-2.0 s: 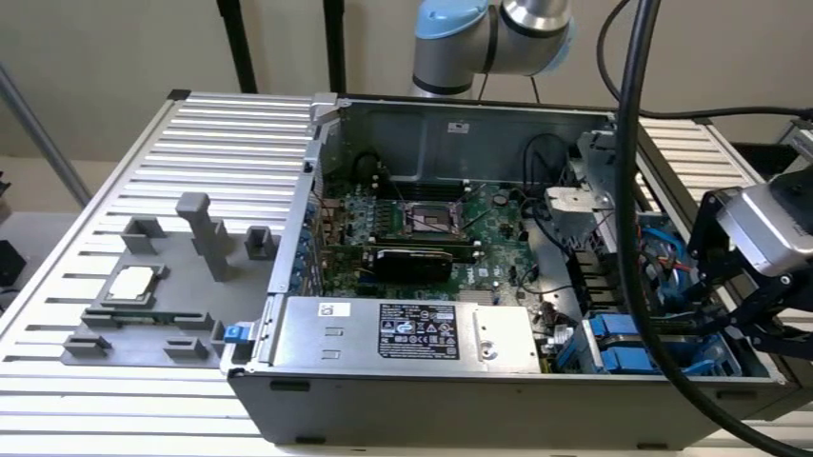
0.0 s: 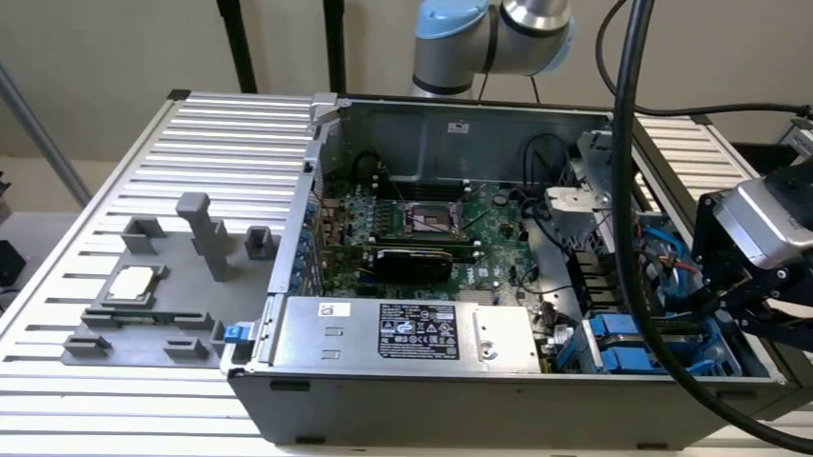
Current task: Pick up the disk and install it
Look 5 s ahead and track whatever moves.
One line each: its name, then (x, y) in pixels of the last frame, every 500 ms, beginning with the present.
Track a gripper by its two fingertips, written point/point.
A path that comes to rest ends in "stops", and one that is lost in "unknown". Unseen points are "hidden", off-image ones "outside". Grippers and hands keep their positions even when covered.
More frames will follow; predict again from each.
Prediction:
black robot gripper: (659, 312)/(668, 322) (655, 311)/(664, 320) (649, 309)/(658, 318) stops

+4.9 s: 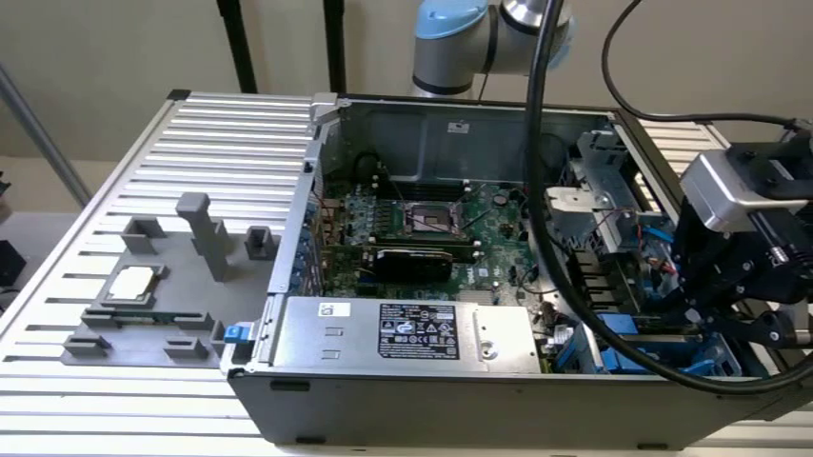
black robot gripper: (645, 306)/(654, 316) (646, 306)/(655, 316) (647, 306)/(656, 316) (647, 306)/(656, 316) (647, 306)/(656, 316) (645, 306)/(654, 316) (644, 306)/(653, 316) (643, 305)/(652, 315) (643, 306)/(652, 316) (645, 305)/(654, 315) (659, 288)/(668, 299)

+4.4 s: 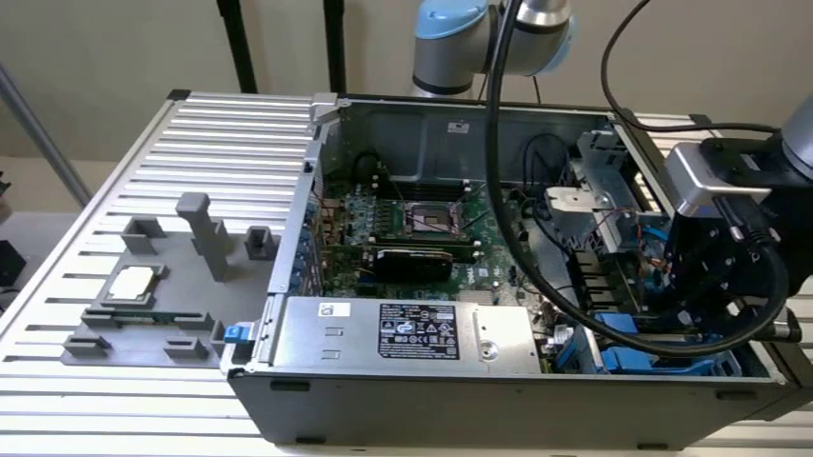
black robot gripper: (643, 308)/(652, 319) (656, 292)/(665, 302) (663, 281)/(672, 291) (660, 279)/(669, 289) (657, 276)/(666, 287) (656, 275)/(664, 286) (655, 275)/(664, 286) (652, 275)/(661, 286) (646, 275)/(655, 286) stops

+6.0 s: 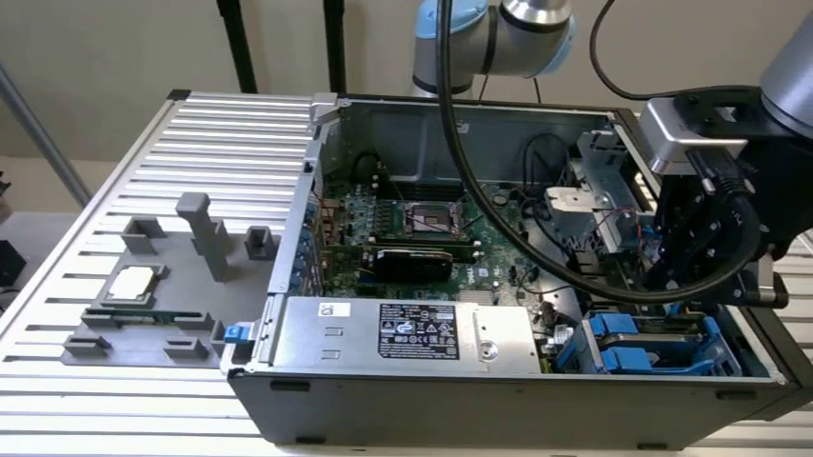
black robot gripper: (640, 282)/(649, 292) (641, 285)/(650, 295) (642, 293)/(651, 303) (643, 305)/(652, 315) stops

